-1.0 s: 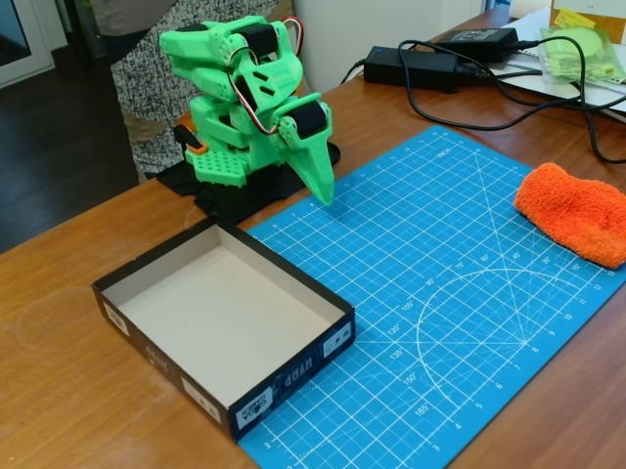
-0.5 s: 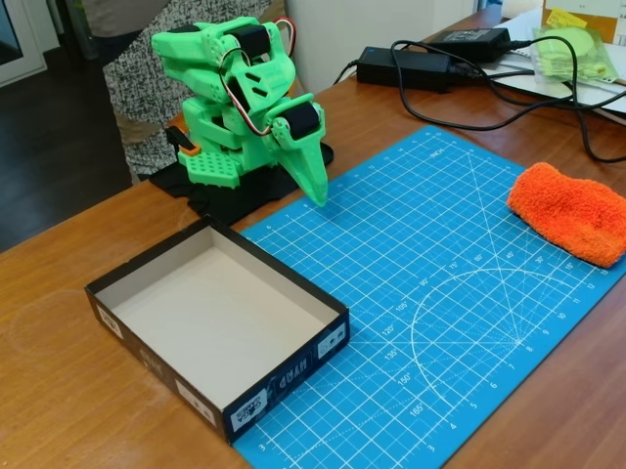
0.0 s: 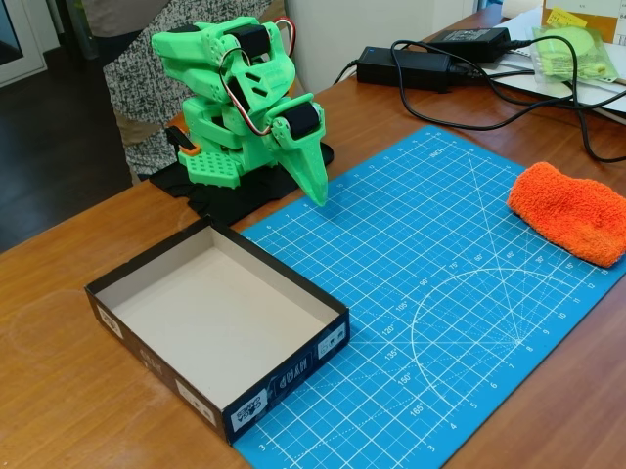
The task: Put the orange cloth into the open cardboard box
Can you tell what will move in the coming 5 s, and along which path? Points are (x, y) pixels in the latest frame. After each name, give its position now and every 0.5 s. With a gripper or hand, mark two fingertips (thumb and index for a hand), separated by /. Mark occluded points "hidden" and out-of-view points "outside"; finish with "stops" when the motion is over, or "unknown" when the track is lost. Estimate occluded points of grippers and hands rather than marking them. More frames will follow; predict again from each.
orange cloth: (570, 214) (570, 214) (570, 214) (570, 214) (570, 214) (580, 215) (593, 217) (590, 225) (577, 225) (504, 201) (336, 151)
green robot gripper: (317, 203)/(322, 205) (317, 203)/(322, 205) (317, 203)/(322, 205) (324, 204)/(331, 201) (373, 124)/(382, 115) (449, 174)/(485, 157) (512, 208)/(566, 186) (515, 224)/(552, 206) (511, 217)/(529, 212) (485, 130)/(505, 133) (331, 68)/(349, 75)
human hand: outside outside outside outside outside outside (106, 459)/(162, 401) (83, 467)/(137, 448) (54, 466)/(100, 445) outside outside

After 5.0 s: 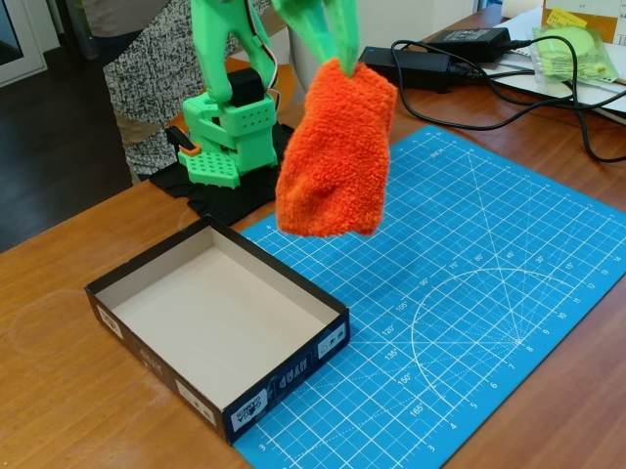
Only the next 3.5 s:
orange cloth: (336, 151) (213, 197) (215, 254) (214, 262) stops
green robot gripper: (331, 68)/(349, 75) (211, 110)/(212, 119) (207, 164)/(205, 173) (204, 180)/(202, 187) (288, 98)/(292, 79) (307, 199)/(312, 200) (308, 204)/(313, 204) (308, 205)/(313, 206)

